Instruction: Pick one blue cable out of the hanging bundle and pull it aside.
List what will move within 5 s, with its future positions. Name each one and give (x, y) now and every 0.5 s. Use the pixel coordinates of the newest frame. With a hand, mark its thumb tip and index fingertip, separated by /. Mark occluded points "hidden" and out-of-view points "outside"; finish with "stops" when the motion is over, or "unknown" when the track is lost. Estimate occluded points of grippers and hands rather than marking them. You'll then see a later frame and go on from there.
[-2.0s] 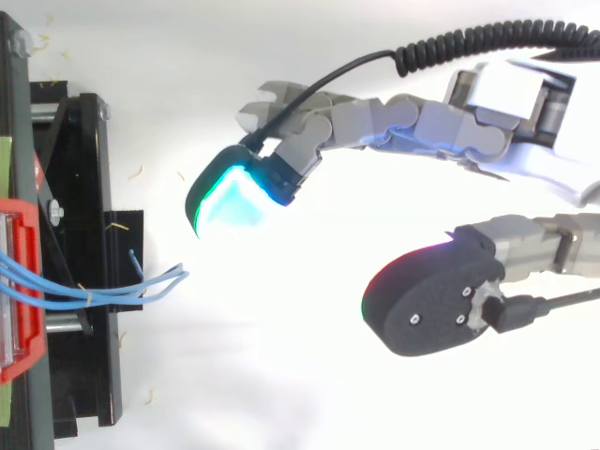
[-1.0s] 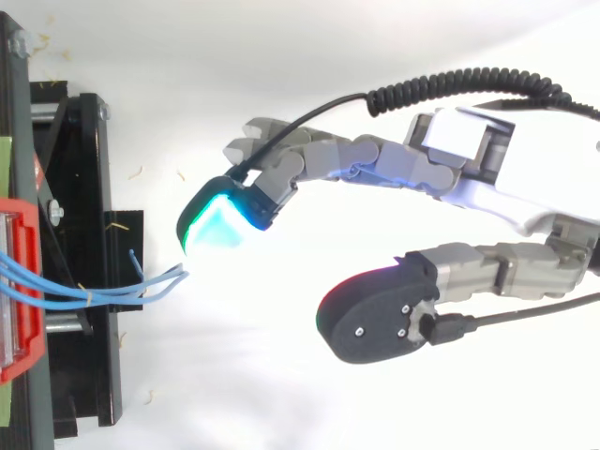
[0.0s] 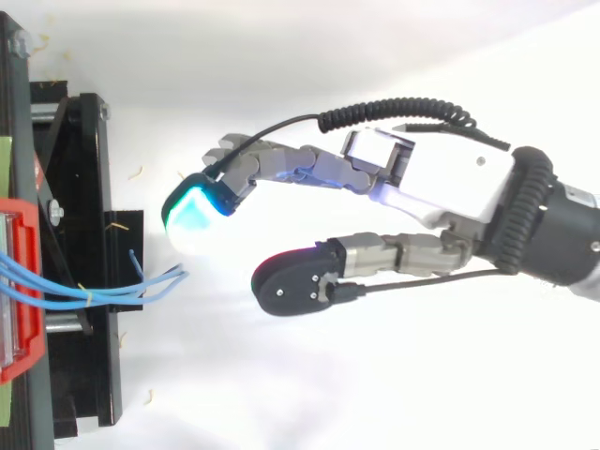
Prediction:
blue cable: (92, 292) (92, 292) (92, 292) (92, 292) (92, 292) (92, 305) (96, 322) (103, 341) (104, 347) (104, 345) (102, 335)
blue cable: (96, 298) (96, 298) (96, 298) (96, 298) (96, 298) (96, 309) (98, 325) (102, 344) (103, 350) (102, 349) (99, 341)
blue cable: (94, 303) (94, 303) (94, 303) (94, 303) (94, 303) (94, 313) (97, 329) (100, 347) (101, 353) (100, 353) (97, 345)
five-fingered robot hand: (249, 275)/(185, 247) (228, 241)/(179, 223) (195, 239)/(152, 223) (156, 277)/(108, 253) (137, 314)/(93, 280) (127, 351)/(84, 309) (123, 375)/(89, 336) (113, 398)/(87, 358) (109, 401)/(91, 368) (99, 391)/(96, 369) (82, 377)/(94, 361)

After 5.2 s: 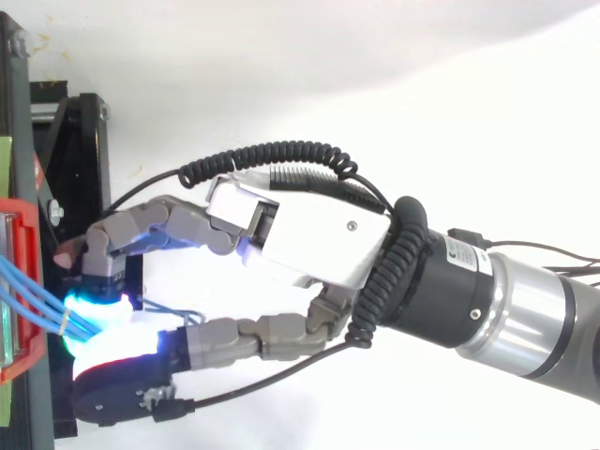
blue cable: (101, 331) (103, 320) (127, 319) (126, 315) (116, 302) (118, 304) (129, 309) (120, 304) (122, 304) (145, 307) (139, 307)
blue cable: (97, 337) (98, 329) (102, 332) (102, 330) (97, 307) (98, 316) (99, 321) (97, 316) (97, 315) (101, 322) (104, 319)
blue cable: (96, 341) (97, 334) (99, 336) (99, 334) (95, 309) (96, 320) (96, 329) (96, 320) (96, 319) (98, 329) (101, 328)
five-fingered robot hand: (75, 372)/(92, 357) (73, 358)/(93, 349) (89, 366)/(112, 345) (90, 363)/(110, 341) (81, 336)/(101, 331) (83, 352)/(102, 330) (87, 361)/(103, 331) (80, 351)/(101, 332) (80, 348)/(102, 331) (91, 368)/(113, 329) (103, 378)/(112, 330)

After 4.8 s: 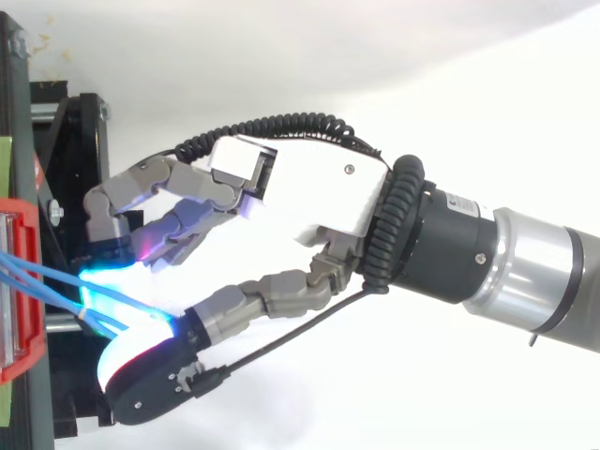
blue cable: (150, 310) (124, 302) (126, 285) (131, 281) (135, 279) (137, 277) (140, 276) (143, 276) (145, 277) (147, 281) (150, 288)
blue cable: (103, 321) (105, 317) (97, 302) (99, 299) (99, 303) (99, 311) (99, 319) stops
blue cable: (100, 329) (101, 325) (96, 307) (97, 303) (97, 306) (96, 314) (96, 323) stops
five-fingered robot hand: (100, 376)/(115, 328) (108, 381)/(107, 332) (90, 310)/(112, 313) (103, 314)/(120, 307) (119, 322)/(129, 305) (138, 333)/(140, 307) (157, 343)/(152, 308) (147, 333)/(151, 306) (129, 319)/(147, 302) (136, 322)/(153, 310) (140, 324)/(161, 316)

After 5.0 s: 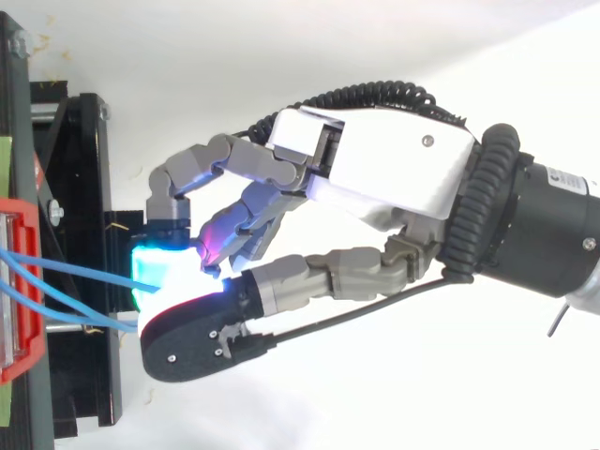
blue cable: (150, 288) (150, 285) (150, 295) (154, 294) (147, 314) (144, 322) stops
blue cable: (97, 317) (97, 315) (89, 331) (92, 332) (93, 348) stops
blue cable: (96, 323) (96, 322) (90, 339) (92, 343) (92, 352) stops
five-fingered robot hand: (140, 324)/(161, 316) (141, 314)/(167, 315) (190, 333)/(208, 326) (258, 337)/(265, 333) (239, 333)/(242, 330) (228, 341)/(228, 334) stops

